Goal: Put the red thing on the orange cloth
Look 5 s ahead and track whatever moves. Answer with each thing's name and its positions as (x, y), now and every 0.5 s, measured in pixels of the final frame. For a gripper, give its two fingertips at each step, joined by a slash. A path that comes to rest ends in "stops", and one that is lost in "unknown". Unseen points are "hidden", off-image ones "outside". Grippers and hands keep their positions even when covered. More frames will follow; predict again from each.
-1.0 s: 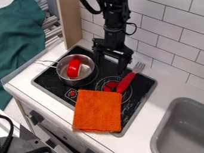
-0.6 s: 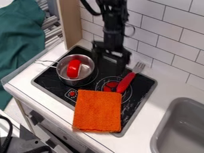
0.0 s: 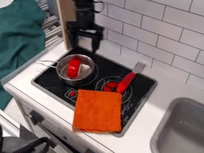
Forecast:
red and white toy sushi: (74, 69) (74, 69) (71, 69) (69, 64) (70, 64) (70, 64) (72, 65) (75, 65) (79, 66) (79, 61) (78, 77)
small steel pot: (74, 70) (74, 70) (74, 70) (75, 64) stops
black robot gripper: (73, 48)/(94, 53) (60, 58)/(80, 62) (56, 64)/(77, 67) (54, 64)/(75, 69) (56, 61)/(77, 65) (58, 60)/(79, 65) (61, 64)/(81, 68) (66, 65)/(85, 69) (71, 65)/(87, 70) (72, 61)/(88, 66) (71, 77)/(88, 82)

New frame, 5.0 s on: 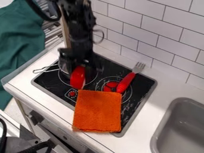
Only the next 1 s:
red and white toy sushi: (78, 77) (87, 97) (94, 108)
black robot gripper: (71, 77)/(88, 82) (80, 95)/(97, 103) (86, 103)/(106, 111)

